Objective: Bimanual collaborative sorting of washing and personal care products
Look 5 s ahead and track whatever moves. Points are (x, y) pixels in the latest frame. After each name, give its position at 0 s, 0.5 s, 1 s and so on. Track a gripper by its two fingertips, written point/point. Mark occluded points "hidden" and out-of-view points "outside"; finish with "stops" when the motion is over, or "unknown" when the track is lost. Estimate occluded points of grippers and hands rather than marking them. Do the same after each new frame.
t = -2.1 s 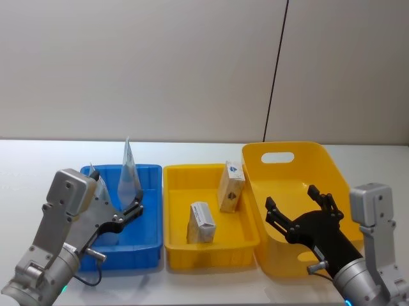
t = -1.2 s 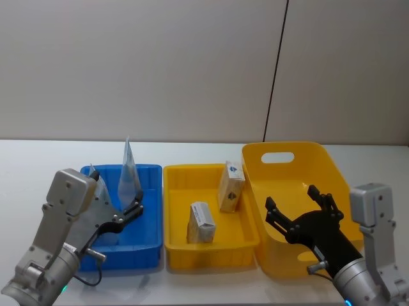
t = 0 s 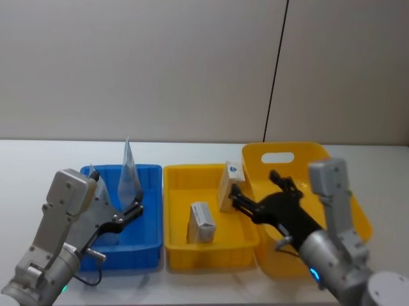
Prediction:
robot's right gripper: (231, 186)/(269, 172) (192, 186)/(226, 172) (180, 195)/(214, 177) (183, 200)/(216, 182) (186, 213)/(220, 197) (189, 219)/(224, 204) (186, 222)/(220, 208) (184, 227)/(218, 214) (188, 226)/(212, 218) (194, 225)/(206, 220) (193, 223)/(206, 219)

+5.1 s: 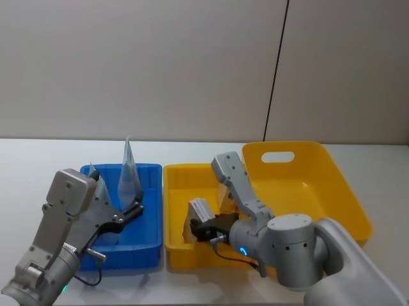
white tissue pack: (199, 221) (200, 201) (229, 164) (267, 155) (288, 157) (299, 154) (305, 205) (307, 219) (309, 231) stops
robot's left gripper: (99, 174)/(140, 194) (99, 174)/(140, 194) (99, 174)/(140, 194) (99, 174)/(140, 194) (99, 174)/(140, 194) (99, 174)/(140, 194) (99, 174)/(140, 194) (99, 174)/(140, 194) (99, 179)/(138, 201) (86, 178)/(125, 198) (78, 171)/(118, 187)
robot's right gripper: (193, 221)/(205, 217) (194, 196)/(207, 191) (223, 151)/(237, 147) (266, 148)/(280, 146) (289, 150)/(303, 147) (298, 144)/(312, 141) (295, 143)/(321, 137) (290, 144)/(328, 136) stops

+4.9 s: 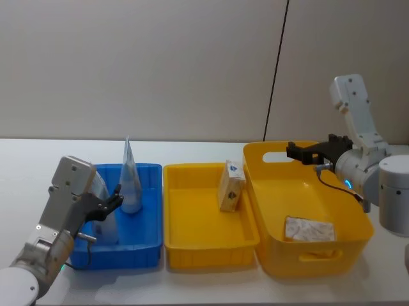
blue and white cleanser tube: (102, 207) (102, 207) (102, 207) (105, 205) (107, 204) (110, 203) (110, 203) (110, 201) (110, 198) (104, 191) (113, 179)
robot's left gripper: (77, 170)/(117, 188) (90, 178)/(129, 192) (94, 190)/(132, 202) (94, 195)/(131, 206) (99, 197)/(126, 205) (106, 200)/(119, 203) (107, 200)/(117, 203) (107, 200)/(117, 203) (107, 195)/(118, 198) (97, 187)/(108, 191) (105, 176)/(116, 181)
robot's right gripper: (290, 144)/(328, 136) (290, 144)/(328, 136) (290, 144)/(328, 136) (290, 144)/(328, 136) (290, 144)/(328, 136) (290, 144)/(328, 136) (290, 144)/(328, 136) (290, 144)/(328, 136) (290, 144)/(328, 136) (290, 144)/(328, 136) (280, 142)/(318, 131)

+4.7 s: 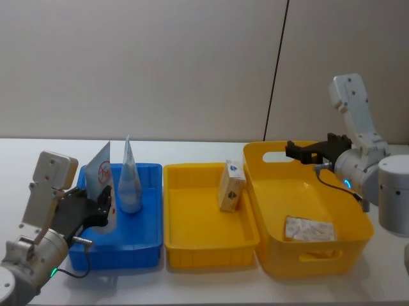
blue and white cleanser tube: (101, 188) (121, 173) (140, 161) (154, 150) (162, 142) (168, 140) (176, 142) (181, 144) (183, 147) stops
robot's left gripper: (95, 186)/(106, 189) (115, 169)/(126, 174) (136, 157)/(147, 162) (148, 147)/(160, 152) (155, 139)/(167, 144) (161, 138)/(173, 143) (170, 140)/(182, 145) (175, 143)/(187, 148) (177, 146)/(189, 151) stops
robot's right gripper: (289, 144)/(327, 135) (272, 141)/(309, 129) (248, 145)/(282, 128) (239, 162)/(271, 140) (229, 179)/(257, 151) (213, 183)/(241, 152) (200, 186)/(227, 154) (183, 189)/(210, 156) (173, 187)/(200, 153) (171, 183)/(192, 157) (175, 177)/(188, 161)

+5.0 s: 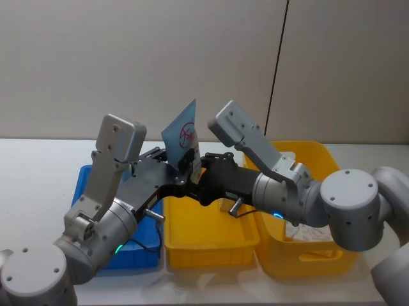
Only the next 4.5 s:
white tissue pack: (309, 231) (309, 231) (309, 231) (309, 231) (309, 231) (309, 231) (309, 231) (309, 234) (308, 237) (308, 240)
blue and white cleanser tube: (183, 149) (184, 149) (184, 149) (204, 141) (250, 126) (293, 120) (328, 120) (318, 148) (307, 176) (297, 204)
robot's left gripper: (178, 147)/(190, 152) (178, 147)/(190, 153) (173, 143)/(198, 155) (164, 139)/(206, 160) stops
robot's right gripper: (175, 177)/(188, 161) (175, 176)/(187, 162) (176, 176)/(186, 163) (194, 165)/(202, 156) (245, 143)/(252, 137) (297, 137)/(304, 133) (325, 140)/(332, 136) (328, 137)/(335, 134) (325, 137)/(338, 131) (316, 140)/(347, 127)

